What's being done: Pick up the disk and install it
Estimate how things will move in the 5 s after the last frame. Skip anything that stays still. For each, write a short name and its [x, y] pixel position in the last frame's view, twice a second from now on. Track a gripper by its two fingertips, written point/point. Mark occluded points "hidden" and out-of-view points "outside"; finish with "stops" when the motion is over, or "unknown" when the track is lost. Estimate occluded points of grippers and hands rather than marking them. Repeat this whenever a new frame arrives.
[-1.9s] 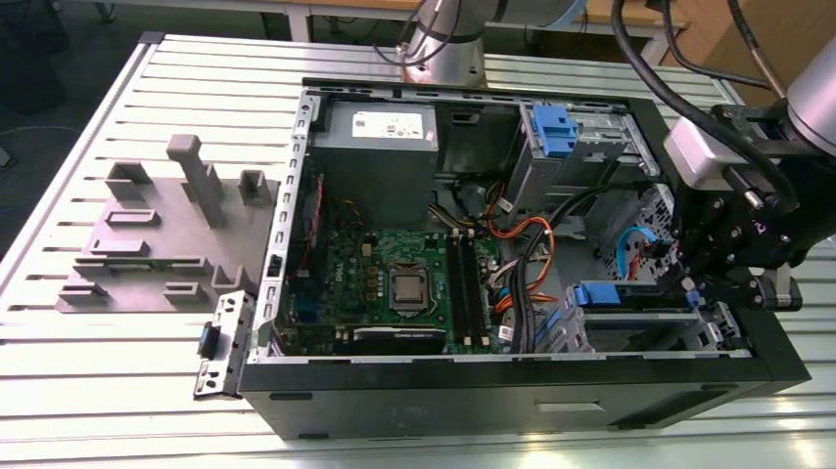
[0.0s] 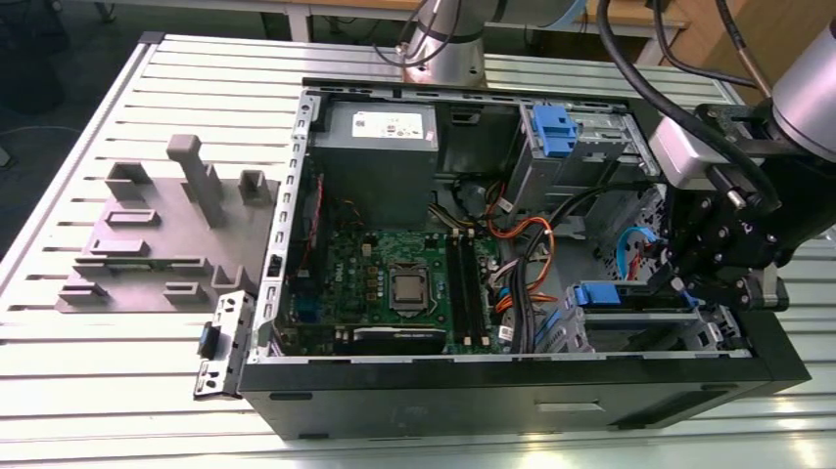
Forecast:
gripper: [661, 289]/[662, 290] [660, 289]/[660, 290] [661, 287]/[662, 288] [661, 287]/[662, 288] [661, 287]/[662, 288] [663, 287]/[664, 288] [666, 287]/[666, 288] [666, 287]/[667, 287] [671, 282]/[671, 283] [674, 279]/[675, 280] [677, 277]/[677, 278]

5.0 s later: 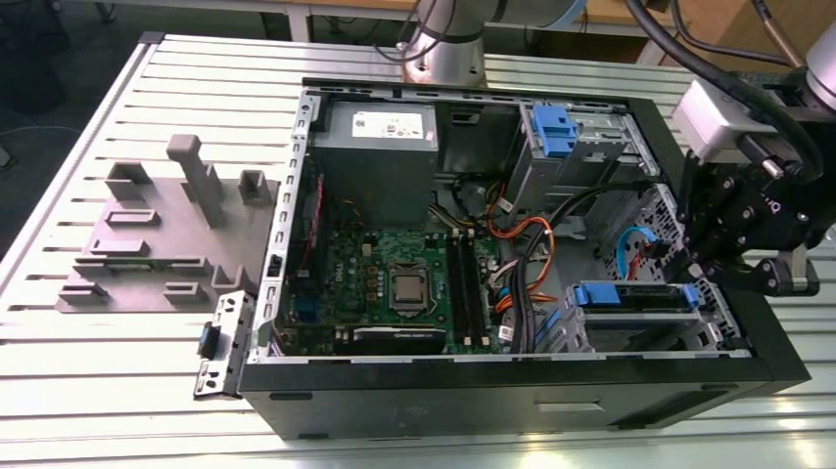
gripper: [677, 277]/[677, 278] [677, 276]/[677, 277] [678, 275]/[679, 276] [679, 274]/[680, 275] [680, 274]/[680, 275] [680, 274]/[680, 275] [686, 274]/[686, 274] [688, 269]/[688, 270] [687, 260]/[687, 261] [685, 252]/[686, 252] [685, 246]/[686, 246]

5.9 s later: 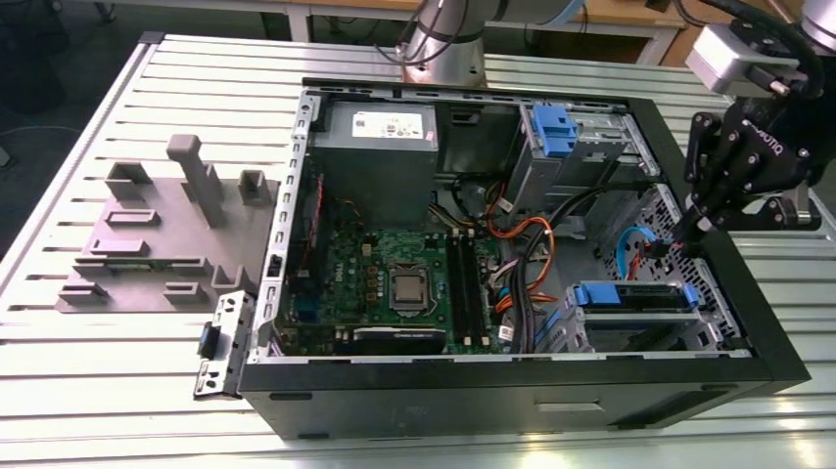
gripper: [686, 237]/[686, 237] [687, 242]/[688, 242] [688, 242]/[688, 243] [687, 239]/[692, 247] [689, 238]/[697, 250] stops

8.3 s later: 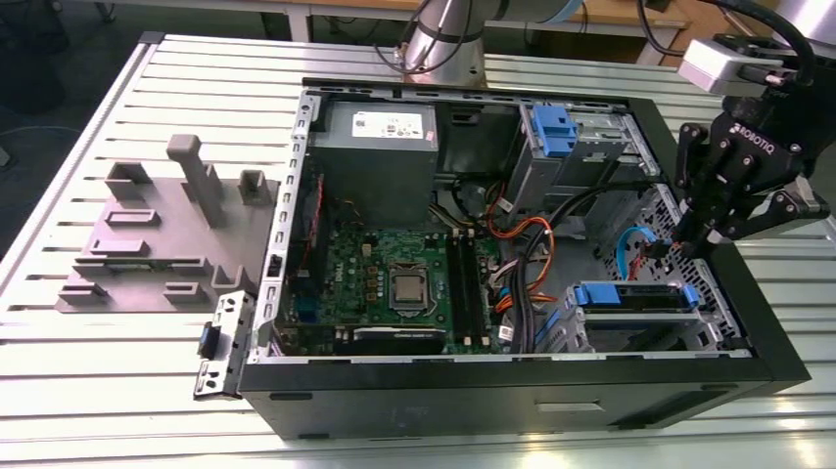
gripper: [684, 241]/[698, 256] [687, 245]/[694, 253] [682, 247]/[687, 252] [674, 248]/[679, 253] [676, 255]/[680, 260] [674, 259]/[679, 264] [671, 259]/[675, 265] [673, 267]/[677, 273] [667, 269]/[671, 275] [666, 274]/[670, 280] [663, 276]/[667, 282]

